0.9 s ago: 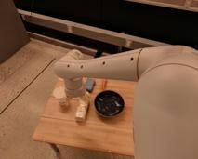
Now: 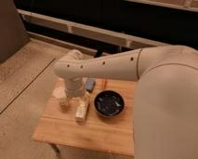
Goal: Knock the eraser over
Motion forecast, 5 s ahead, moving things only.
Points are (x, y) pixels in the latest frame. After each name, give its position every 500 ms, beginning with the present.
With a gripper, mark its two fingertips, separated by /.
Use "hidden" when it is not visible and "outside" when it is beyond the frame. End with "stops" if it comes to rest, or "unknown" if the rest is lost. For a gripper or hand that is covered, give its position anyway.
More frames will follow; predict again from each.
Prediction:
robot's right gripper: (69, 105)/(88, 103) (69, 105)/(88, 103) (69, 105)/(88, 103) (69, 101)/(88, 100) (77, 94)/(94, 96) (82, 90)/(98, 91) (80, 85)/(96, 85) (81, 85)/(97, 84) (86, 81)/(101, 80) (81, 79)/(95, 77) (78, 79)/(92, 76)

